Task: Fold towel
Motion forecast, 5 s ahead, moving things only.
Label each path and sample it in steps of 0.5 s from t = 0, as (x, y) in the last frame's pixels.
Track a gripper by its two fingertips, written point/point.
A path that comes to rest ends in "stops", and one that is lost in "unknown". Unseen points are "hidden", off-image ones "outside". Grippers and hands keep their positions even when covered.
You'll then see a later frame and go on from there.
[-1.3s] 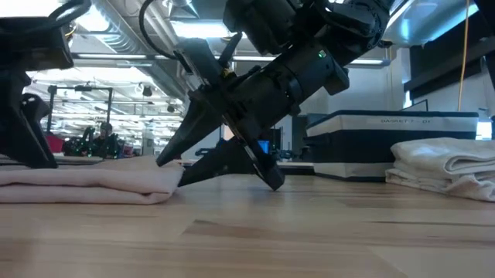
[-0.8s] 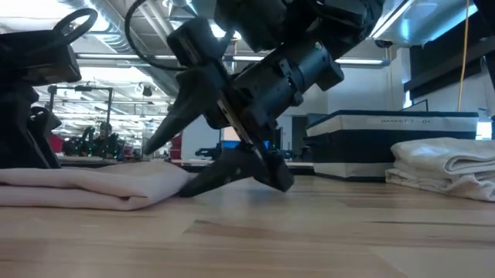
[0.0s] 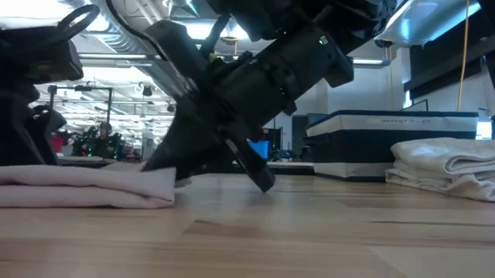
pink towel: (82, 185) (189, 168) (285, 152) (381, 135) (458, 124) (457, 131) (458, 136) (459, 139) stops
robot's left gripper: (57, 194)/(43, 196) (62, 147)/(48, 138) (64, 145)/(50, 137) (65, 145)/(51, 136) (65, 145)/(51, 136) (65, 145)/(51, 136) (65, 145)/(51, 136) (90, 135)/(80, 126) (171, 64)/(171, 63) (159, 54)/(159, 53) (159, 56)/(159, 56)
robot's right gripper: (153, 192)/(157, 196) (283, 118)/(283, 118) outside outside (439, 73)/(439, 73) (446, 112)/(444, 112) (443, 118)/(436, 115) (369, 53)/(362, 60) (319, 41)/(316, 47) (435, 96)/(435, 96) outside

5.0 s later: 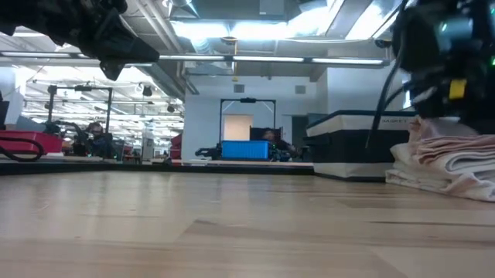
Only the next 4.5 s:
pink towel: (459, 140) (425, 139) (292, 136) (273, 137) stops
plain white towel: (456, 160) (430, 160) (342, 153) (323, 152) stops
white towel with pink stripes: (455, 184) (433, 186) (357, 185) (337, 183) stops
robot's left gripper: (159, 56)/(159, 56) (156, 53)/(156, 53) (156, 53)/(156, 53) (157, 40)/(157, 39) (140, 47)/(140, 47) (133, 69)/(133, 69) (125, 57)/(125, 57) stops
robot's right gripper: outside (441, 188)/(441, 188) (325, 182)/(325, 182) (318, 88)/(318, 88) (372, 37)/(372, 37) (394, 52)/(394, 52) (395, 67)/(395, 67) (396, 68)/(395, 70) stops

